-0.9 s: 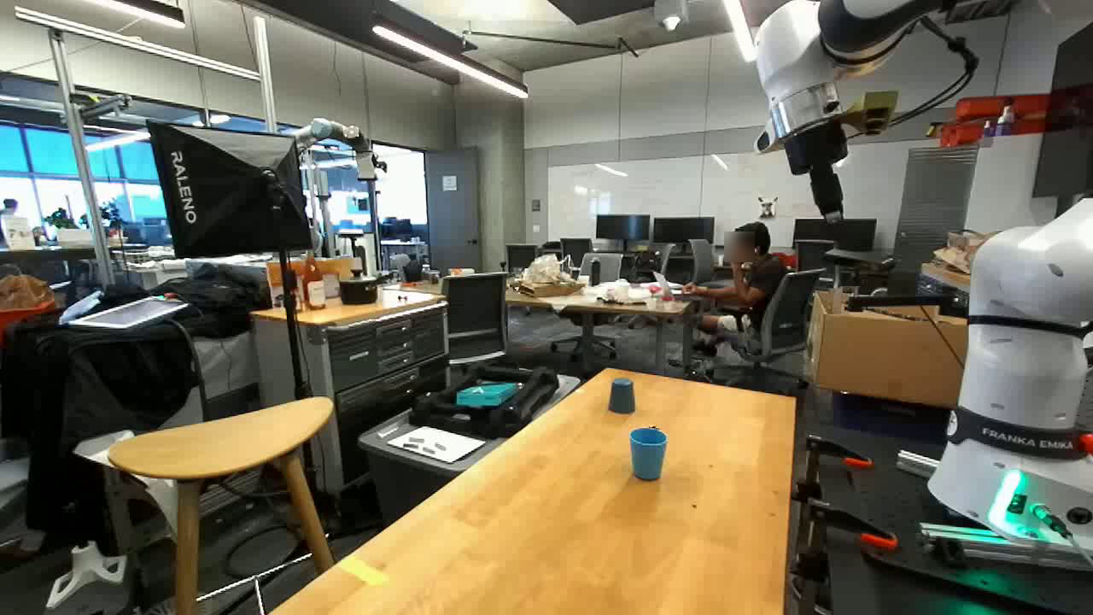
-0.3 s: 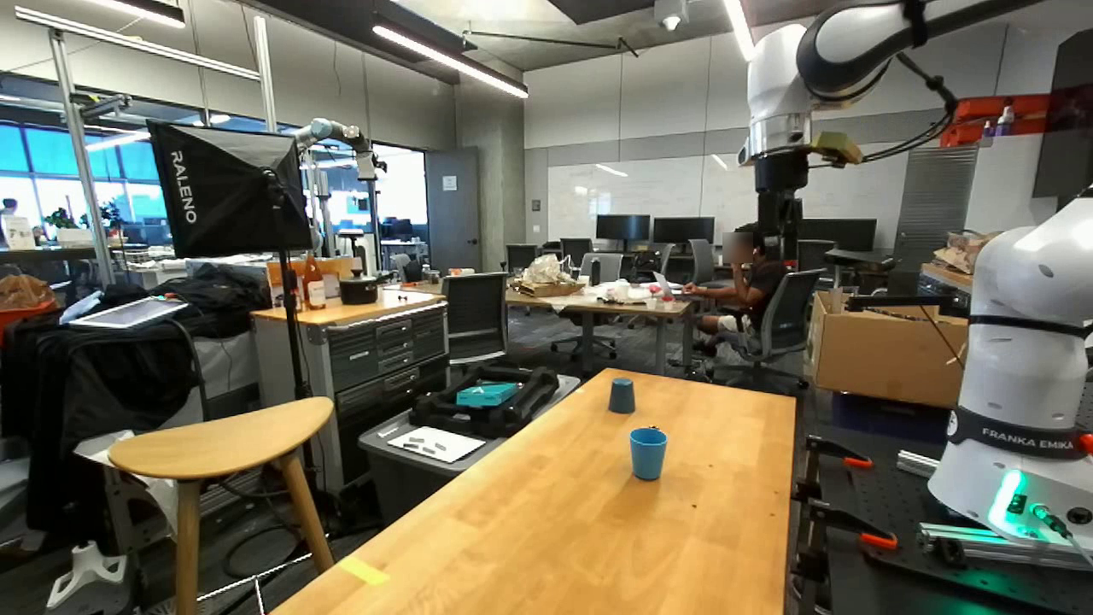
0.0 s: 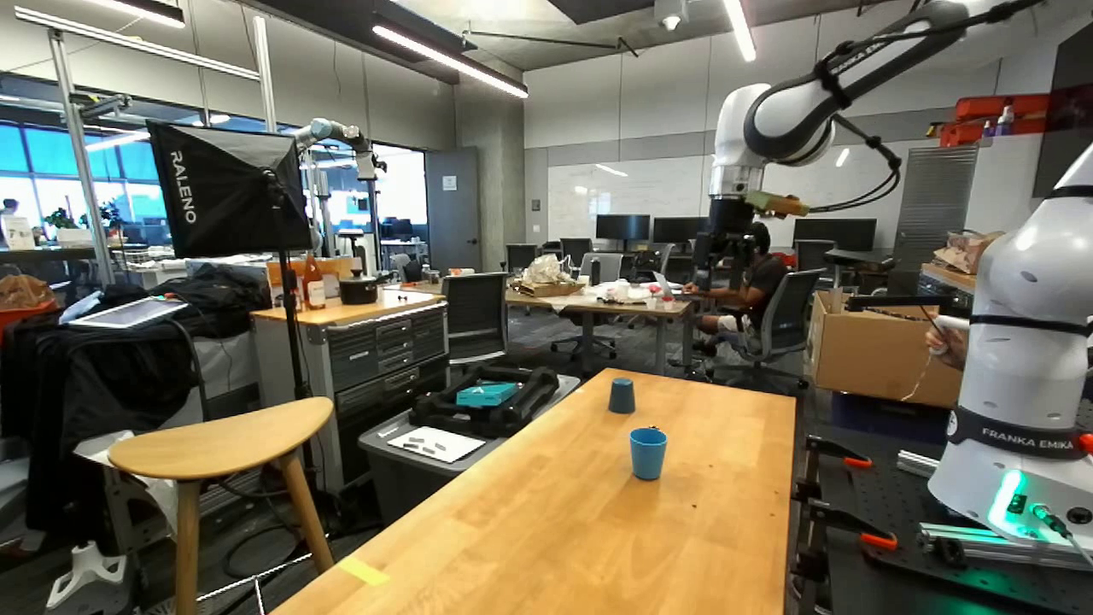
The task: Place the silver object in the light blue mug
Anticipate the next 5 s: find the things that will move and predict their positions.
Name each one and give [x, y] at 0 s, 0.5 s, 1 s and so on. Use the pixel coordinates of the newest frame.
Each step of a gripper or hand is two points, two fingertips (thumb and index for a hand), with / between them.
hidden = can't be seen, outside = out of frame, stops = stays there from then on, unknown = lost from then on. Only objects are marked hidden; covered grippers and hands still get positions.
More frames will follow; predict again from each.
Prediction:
small silver object: [651, 429] [651, 429] [651, 429] [651, 429] [651, 429] [651, 429] [649, 429] [646, 424] [643, 414] [636, 396] [640, 397]
human hand: [941, 325]/[927, 337] [918, 372]/[902, 379] [909, 400]/[892, 405] [918, 411]/[900, 417] [933, 409]/[917, 419] [938, 406]/[922, 415] [939, 403]/[925, 413] [945, 382]/[932, 393] [951, 341]/[937, 353] [955, 333]/[941, 344] [953, 350]/[939, 361]
gripper: [734, 289]/[707, 291] [689, 347]/[654, 347] [673, 392]/[638, 392] [659, 431]/[624, 432] [658, 441]/[627, 442] [657, 452]/[646, 453] [665, 446]/[639, 446] [660, 442]/[640, 442] [653, 438]/[643, 438] [633, 401]/[623, 401] [652, 416]/[641, 417]

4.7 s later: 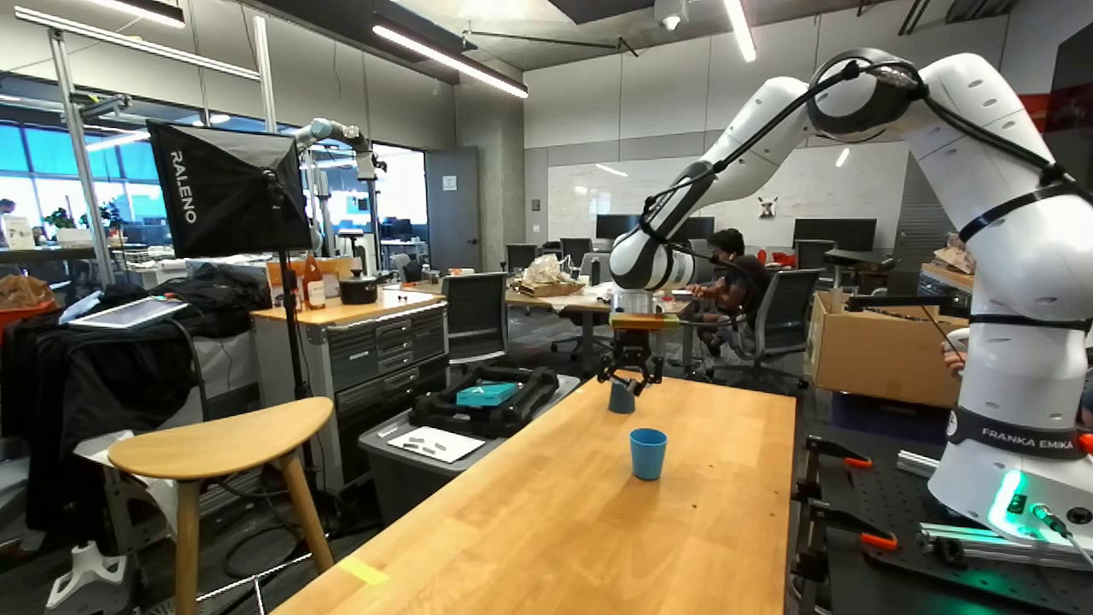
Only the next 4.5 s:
small silver object: [632, 384] [647, 408] [658, 425] hidden hidden hidden hidden hidden hidden hidden
human hand: [956, 340]/[943, 350] [950, 360]/[935, 371] [943, 368]/[928, 380] [946, 344]/[932, 357] [955, 331]/[943, 343] [949, 351]/[935, 363] [949, 361]/[934, 373] [956, 359]/[942, 371] [958, 357]/[945, 369] [966, 339]/[956, 350]
gripper: [638, 402]/[627, 402] [661, 427]/[649, 429] [671, 447]/[660, 449] [668, 438]/[640, 443] [657, 413]/[629, 416] [668, 427]/[658, 429] [668, 430]/[666, 431] [658, 414]/[656, 414] [668, 426]/[666, 426] [673, 422]/[659, 425]

